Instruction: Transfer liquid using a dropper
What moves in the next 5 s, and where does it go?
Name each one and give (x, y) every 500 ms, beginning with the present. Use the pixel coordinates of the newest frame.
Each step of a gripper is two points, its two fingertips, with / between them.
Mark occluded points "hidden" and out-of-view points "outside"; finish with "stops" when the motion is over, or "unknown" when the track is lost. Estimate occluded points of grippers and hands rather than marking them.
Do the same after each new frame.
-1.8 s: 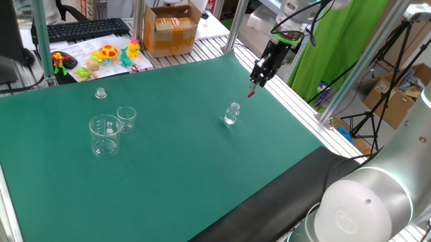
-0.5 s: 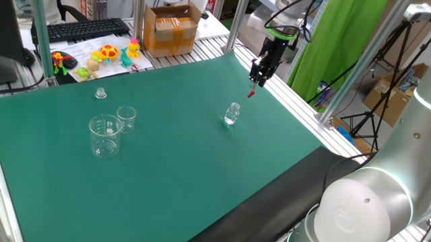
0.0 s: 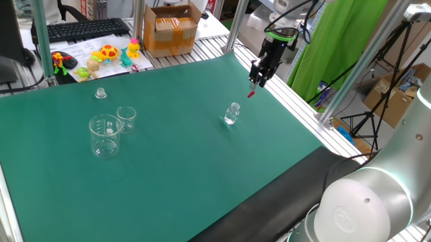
glass dropper with red bulb: (240, 106) (240, 106) (240, 106) (240, 106) (240, 106) (241, 105) (241, 104) (241, 103) (242, 101) (241, 97) (239, 94)
gripper: (252, 89)/(260, 87) (250, 91)/(258, 88) (249, 92)/(256, 89) (247, 94)/(255, 91) (246, 95)/(254, 93) (247, 95)/(253, 93) (250, 94)/(251, 94) (252, 92)/(252, 92) (254, 87)/(254, 87) (252, 82)/(252, 82) (249, 80)/(249, 80)

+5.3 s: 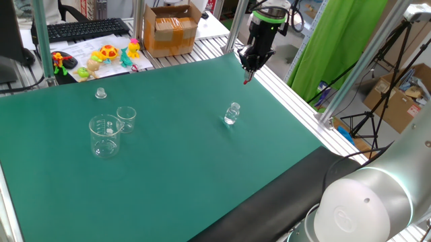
glass dropper with red bulb: (238, 93) (237, 93) (237, 93) (233, 95) (228, 98) (222, 101) (220, 103) (223, 101) stops
gripper: (247, 79)/(247, 79) (246, 79)/(246, 79) (245, 80)/(245, 80) (239, 81)/(240, 81) (232, 85)/(232, 85) (227, 89)/(227, 89) (226, 90)/(226, 90) (229, 87)/(230, 87) (233, 85)/(233, 85) (233, 85)/(233, 85) (229, 88)/(230, 88)

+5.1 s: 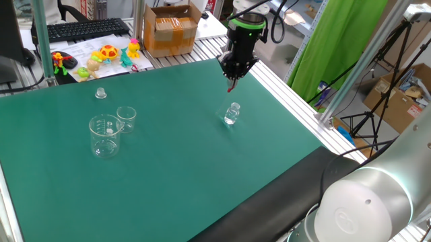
glass dropper with red bulb: (224, 101) (221, 103) (220, 103) (220, 103) (219, 102) (217, 101) (215, 101) (211, 100) (200, 100) (189, 101) (182, 101)
gripper: (229, 88)/(230, 88) (227, 90)/(227, 90) (226, 90)/(227, 90) (226, 89)/(227, 89) (226, 89)/(226, 89) (226, 89)/(226, 89) (226, 89)/(226, 89) (217, 88)/(218, 88) (204, 88)/(205, 88) (193, 88)/(193, 88) (185, 88)/(185, 88)

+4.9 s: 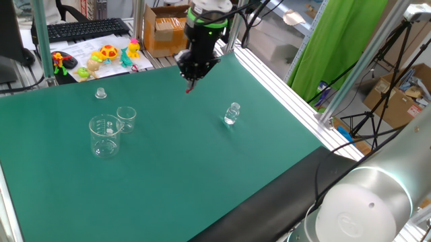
glass dropper with red bulb: (182, 101) (178, 101) (177, 102) (176, 102) (176, 102) (174, 102) (157, 101) (151, 102) (149, 102) (147, 100) (145, 97)
gripper: (187, 88)/(187, 88) (182, 89)/(182, 89) (183, 91)/(183, 90) (182, 90)/(182, 90) (182, 90)/(182, 90) (178, 91)/(179, 91) (162, 89)/(162, 89) (153, 89)/(154, 89) stops

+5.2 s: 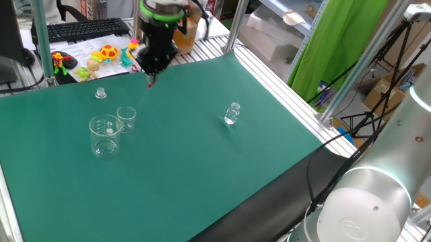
glass dropper with red bulb: (144, 96) (139, 94) (134, 97) (132, 100) (129, 104) (128, 105) (128, 107) (127, 110) (129, 115) (129, 119) (129, 119)
gripper: (147, 81)/(148, 81) (143, 82)/(143, 82) (138, 87)/(138, 87) (135, 91)/(135, 91) (134, 92)/(134, 92) (133, 94)/(133, 94) (132, 96)/(132, 96) (132, 101)/(132, 101) (128, 102)/(135, 100) (124, 93)/(140, 89) (131, 76)/(138, 74)

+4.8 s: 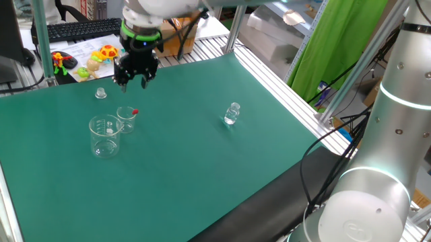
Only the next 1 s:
gripper: (123, 89)/(140, 86) (133, 74)/(137, 74) (143, 73)/(143, 73)

